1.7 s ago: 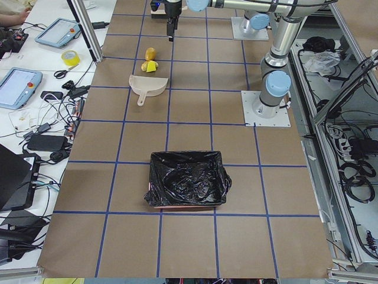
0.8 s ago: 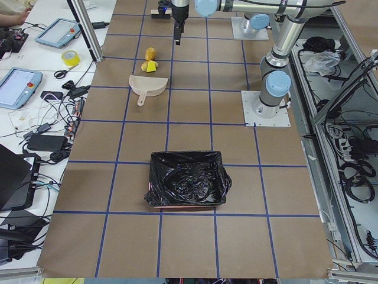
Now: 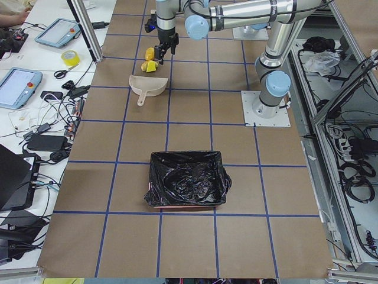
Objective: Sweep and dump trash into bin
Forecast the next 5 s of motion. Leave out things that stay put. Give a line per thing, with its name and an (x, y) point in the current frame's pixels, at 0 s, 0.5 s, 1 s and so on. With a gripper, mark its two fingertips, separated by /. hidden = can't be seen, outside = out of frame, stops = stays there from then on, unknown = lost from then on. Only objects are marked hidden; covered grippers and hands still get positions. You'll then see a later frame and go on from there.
beige hand brush with black bristles: (165, 12) (165, 12) (165, 12) (165, 12) (165, 12) (165, 12) (165, 12) (165, 16) (165, 20) (164, 32) (162, 45)
robot's left gripper: (161, 65)/(172, 55) (144, 82)/(160, 79) (132, 92)/(148, 92) (132, 98)/(148, 97) (136, 102)/(151, 100) (138, 102)/(151, 100) (141, 102)/(150, 101) stops
robot's right gripper: outside (184, 3)/outside (182, 5)/outside (182, 12)/(181, 5) (183, 13)/(183, 6) (183, 13)/(184, 8) (183, 12)/(183, 10) (183, 11)/(183, 9) (185, 19)/(185, 16) (187, 36)/(187, 33) (182, 49)/(182, 46)

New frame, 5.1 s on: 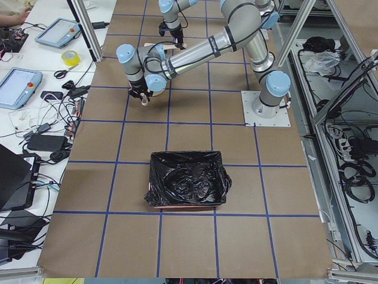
beige dustpan: (148, 87) (148, 87) (148, 87) (148, 86) (148, 86) (147, 85) (147, 83) (148, 86) (150, 97) (152, 107) (158, 123)
beige hand brush with black bristles: (162, 48) hidden hidden hidden (164, 80) (164, 62) (164, 41) (163, 25) (161, 17) (159, 10) (158, 6)
robot's left gripper: (143, 101)/(149, 101) (143, 101)/(149, 100) (143, 100)/(149, 100) (143, 100)/(149, 100) (143, 100)/(149, 99) (143, 100)/(149, 99) (143, 99)/(148, 98) (141, 95)/(146, 95) (140, 100)/(146, 99) (141, 113)/(147, 112) (152, 147)/(160, 146)
robot's right gripper: (181, 50)/(182, 46) (180, 53)/(181, 50) (179, 61)/(180, 58) (181, 73)/(182, 70) (183, 82)/(184, 79) (189, 73)/(190, 70) (190, 48)/(191, 45) (186, 18)/(186, 15) (181, 1)/outside (176, 1)/outside (177, 5)/(177, 2)

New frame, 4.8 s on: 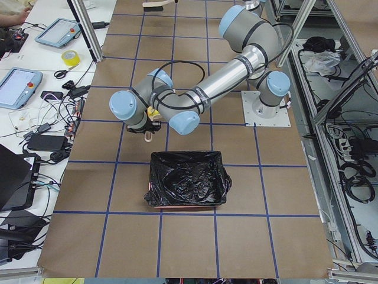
beige dustpan: (153, 114) (170, 143) (186, 171) (190, 183) (191, 190) (188, 192) (188, 193) (189, 194) (190, 194) (189, 189) (190, 188)
beige hand brush with black bristles: (157, 5) (160, 7) (164, 10) stops
orange-yellow toy potato: hidden hidden (173, 156) hidden hidden (179, 164) (180, 165) (182, 167) (183, 168) (191, 164) (192, 164)
curved pale bread piece: (154, 112) hidden hidden hidden (184, 187) (180, 188) (182, 186) (187, 182) (191, 179) (200, 170) (202, 170)
yellow sponge piece: hidden hidden (197, 176) (192, 187) (188, 194) (186, 196) (188, 194) (192, 190) (196, 187) (205, 186) (207, 187)
robot's left gripper: (147, 134)/(154, 134) (165, 172)/(173, 172) (175, 200)/(183, 202) (168, 205)/(176, 208) (160, 209)/(167, 213) (153, 206)/(160, 211) (158, 201)/(165, 206) (159, 199)/(166, 204) (159, 194)/(166, 200) (160, 188)/(167, 194) (163, 183)/(169, 188)
robot's right gripper: (176, 3)/(176, 1) (180, 7)/(180, 5) (181, 8)/(181, 6) (182, 8)/(182, 6) (183, 9)/(183, 7) (183, 10)/(183, 8) (183, 11)/(183, 7) (180, 5)/(181, 1) outside outside outside

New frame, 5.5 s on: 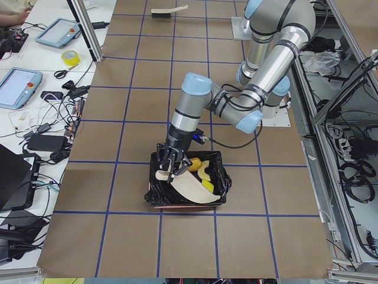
beige dustpan: (191, 186) (193, 182) (197, 177) (201, 174) (203, 171) (204, 170) (205, 170) (207, 165) (211, 152) (203, 121) (192, 99)
robot's left gripper: (162, 178)/(168, 183) (168, 169)/(175, 173) (176, 160)/(184, 164) (182, 156)/(190, 160) (188, 152)/(197, 155) (194, 148)/(203, 151) (195, 148)/(204, 151) (187, 157)/(195, 160) (183, 148)/(190, 153) (187, 130)/(194, 133) (174, 112)/(181, 114)

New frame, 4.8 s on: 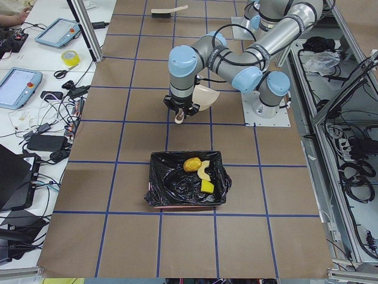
beige dustpan: (197, 99) (181, 97) (164, 94) (147, 91) stops
robot's left gripper: (178, 116)/(185, 118) (163, 107)/(170, 108) (152, 109)/(158, 109) (141, 106)/(146, 106) (140, 104)/(146, 104) (141, 103)/(148, 102) (137, 87)/(152, 82) (146, 58)/(162, 52) (161, 43)/(175, 35) (175, 42)/(182, 31) (179, 41)/(184, 30)

